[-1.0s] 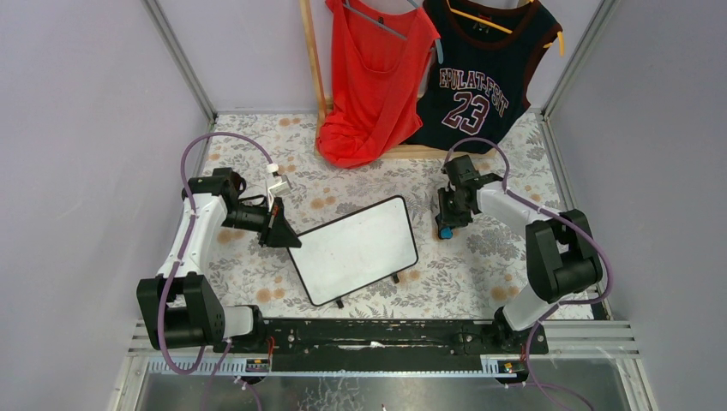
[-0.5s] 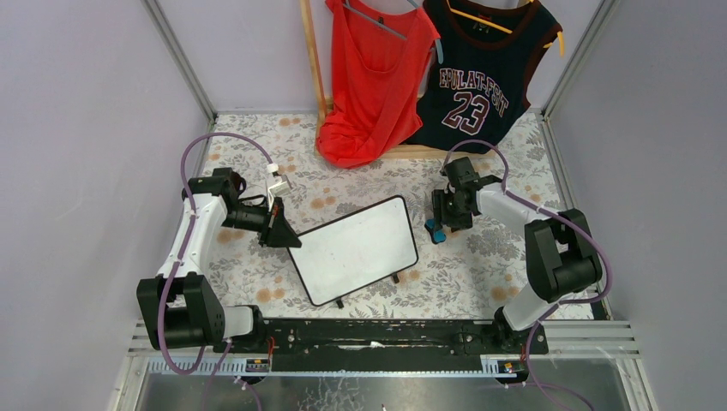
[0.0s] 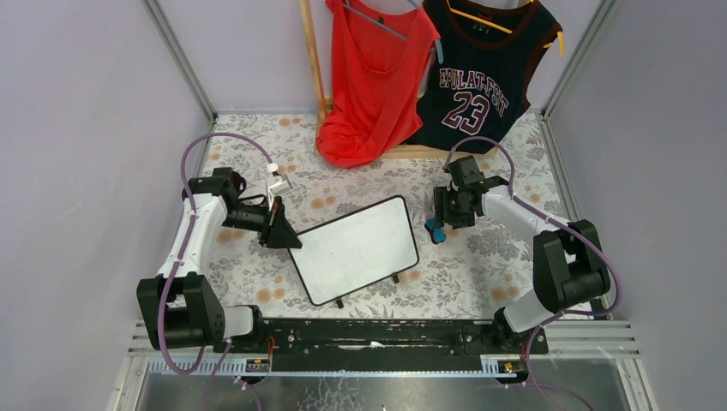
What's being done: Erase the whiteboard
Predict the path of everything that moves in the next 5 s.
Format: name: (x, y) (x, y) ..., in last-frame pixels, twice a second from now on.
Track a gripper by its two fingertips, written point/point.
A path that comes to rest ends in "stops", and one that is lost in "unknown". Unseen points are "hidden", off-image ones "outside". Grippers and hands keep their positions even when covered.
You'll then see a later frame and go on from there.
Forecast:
robot's left gripper: (302, 242)/(303, 244) (301, 231)/(303, 238) (273, 178)/(286, 182) (236, 190)/(258, 185) (246, 192)/(265, 188) (260, 203)/(280, 199) (253, 198)/(283, 193) stops
robot's right gripper: (436, 227)/(452, 227) (436, 227)/(453, 227) (437, 222)/(454, 222) (445, 219)/(462, 219) (455, 219)/(473, 221) (460, 218)/(478, 220) (474, 212)/(494, 212) (488, 202)/(507, 204) (486, 202)/(516, 207) stops

